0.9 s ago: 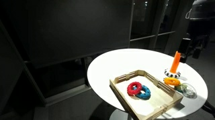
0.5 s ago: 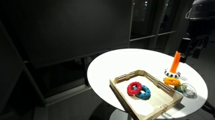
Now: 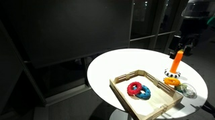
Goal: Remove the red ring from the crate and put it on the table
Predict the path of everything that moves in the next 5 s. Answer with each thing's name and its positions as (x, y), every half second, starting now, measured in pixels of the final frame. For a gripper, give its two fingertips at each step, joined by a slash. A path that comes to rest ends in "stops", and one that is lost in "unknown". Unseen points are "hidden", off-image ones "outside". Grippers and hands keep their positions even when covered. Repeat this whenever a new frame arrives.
red ring: (134, 88) (134, 88) (134, 88) (134, 88) (134, 88) (134, 88) (134, 87) (134, 86) (134, 83) (142, 75) (156, 71)
black robot gripper: (172, 58)/(185, 55) (154, 61)/(168, 58) (148, 66)/(162, 63) (145, 70)/(159, 66) (144, 77)/(158, 73) (138, 83)/(151, 78) (137, 83)/(147, 79) (136, 83)/(142, 80) (136, 81)/(139, 79) (144, 73)/(148, 72) (158, 70)/(162, 70)

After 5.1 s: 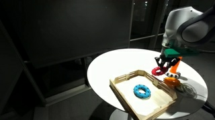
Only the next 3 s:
red ring: (160, 71) (172, 76) (177, 81) (175, 81) stops
black robot gripper: (162, 69)/(166, 70) (174, 75)/(179, 76) (178, 78)/(186, 79) (174, 77)/(193, 78) (174, 74)/(192, 73) (177, 65)/(194, 64) (180, 57)/(196, 56)

